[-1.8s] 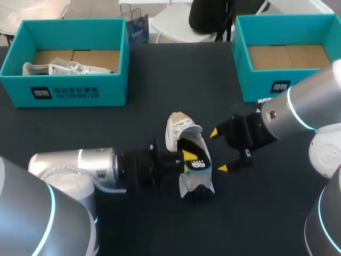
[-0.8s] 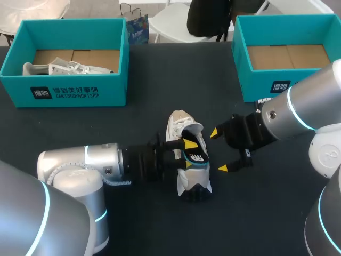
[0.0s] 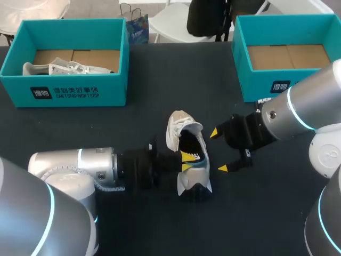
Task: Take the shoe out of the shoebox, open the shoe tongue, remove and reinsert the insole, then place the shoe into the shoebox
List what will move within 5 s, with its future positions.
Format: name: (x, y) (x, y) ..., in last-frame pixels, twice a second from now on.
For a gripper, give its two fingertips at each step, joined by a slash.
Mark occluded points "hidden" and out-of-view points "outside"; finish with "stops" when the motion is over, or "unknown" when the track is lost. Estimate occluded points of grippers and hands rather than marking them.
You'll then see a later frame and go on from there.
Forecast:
robot's left gripper: (195, 161)/(195, 163) (195, 156)/(195, 158) (194, 141)/(194, 161) (190, 136)/(186, 159) (181, 109)/(174, 130) (188, 96)/(166, 122) (190, 102)/(164, 122) (185, 121)/(175, 124) (183, 123)/(182, 123) (184, 142)/(184, 142) (183, 150)/(182, 150)
robot's right gripper: (220, 169)/(213, 141) (220, 169)/(213, 141) (220, 169)/(213, 141) (220, 169)/(213, 141) (225, 168)/(218, 141) (250, 149)/(241, 122) (264, 130)/(256, 103) stops

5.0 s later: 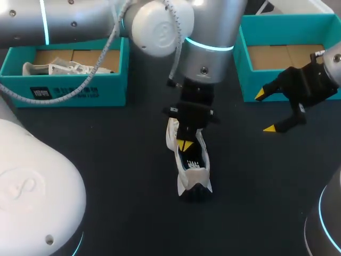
robot's left gripper: (183, 150)/(182, 150) (186, 149)/(185, 149) (189, 155)/(189, 155) (194, 169)/(194, 169) (195, 170)/(195, 170) (196, 179)/(196, 179) (189, 158)/(189, 158) (187, 156)/(186, 156) (191, 149)/(184, 150) (199, 146)/(172, 151) (200, 140)/(171, 143)

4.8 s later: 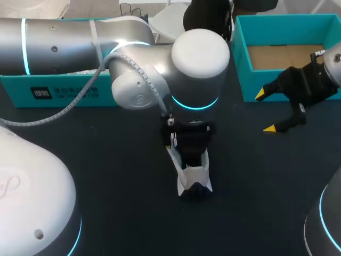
robot's left gripper: (199, 145)/(170, 148) (198, 130)/(169, 134) (196, 118)/(167, 123) (197, 111)/(169, 115) (195, 118)/(179, 120) (200, 128)/(179, 128) (201, 122)/(175, 125) (191, 125)/(178, 126) (192, 134)/(180, 134) (196, 136)/(183, 136) (193, 144)/(181, 143)

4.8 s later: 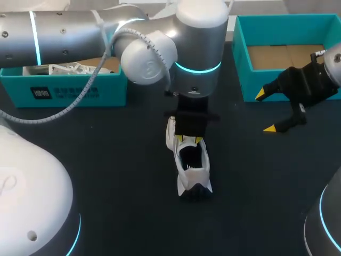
beige and white sneaker: (189, 155) (189, 155) (189, 155) (189, 155) (189, 155) (189, 155) (189, 155) (189, 155) (186, 150) (182, 145) (177, 136)
robot's left gripper: (195, 142)/(182, 141) (192, 134)/(180, 134) (195, 147)/(184, 146) (188, 140)/(173, 144) (187, 139)/(159, 152) (181, 139)/(162, 162) (174, 137)/(169, 164) (185, 160)/(196, 188) (197, 168)/(202, 194) (195, 184)/(197, 198) (186, 171)/(186, 175)

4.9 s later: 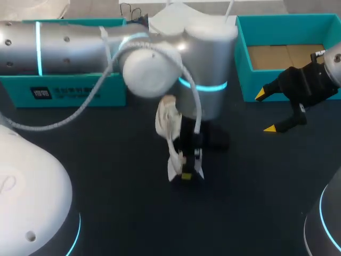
beige and white sneaker: (179, 141) (169, 118) (159, 95) (125, 74) (73, 54) (21, 35) (11, 31) (4, 16) (7, 11) (13, 9) (22, 9)
robot's left gripper: (186, 179)/(186, 183) (178, 138)/(178, 142) (169, 129)/(169, 133) (123, 96)/(121, 99) (54, 71)/(52, 74) outside outside outside outside outside outside

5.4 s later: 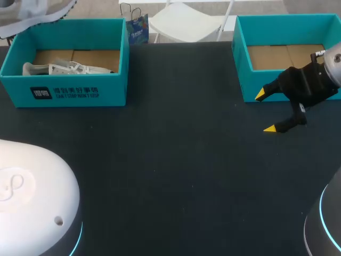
beige and white sneaker: (31, 10) (38, 14) (45, 19) (52, 23) (56, 27) (60, 31) (64, 35) (68, 38) (71, 43) (74, 48) (75, 51)
robot's left gripper: outside outside outside (7, 21)/(3, 19) (17, 29)/(12, 27) (21, 33)/(17, 32) (22, 33)/(18, 32) (28, 39)/(23, 38) (34, 47)/(30, 46) (37, 55)/(33, 54) (46, 56)/(29, 52)

